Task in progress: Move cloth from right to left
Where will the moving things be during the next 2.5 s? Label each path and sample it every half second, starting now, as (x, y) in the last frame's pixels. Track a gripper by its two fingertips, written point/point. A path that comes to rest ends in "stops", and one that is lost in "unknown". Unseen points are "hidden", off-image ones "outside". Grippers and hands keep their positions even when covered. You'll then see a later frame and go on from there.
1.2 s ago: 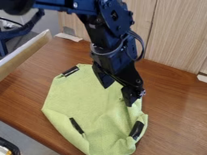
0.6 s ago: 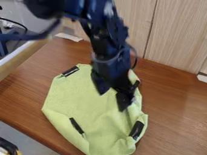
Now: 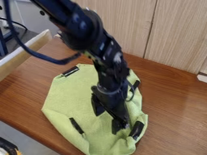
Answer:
green cloth with black tape: (97, 108) (97, 108) (93, 99) (74, 84) (70, 82) (71, 83)
black robot gripper: (98, 115)/(114, 134) (99, 122)/(114, 140) (97, 109)/(112, 124) (77, 90)/(92, 101) (72, 82)/(87, 92) (73, 78)/(89, 88)

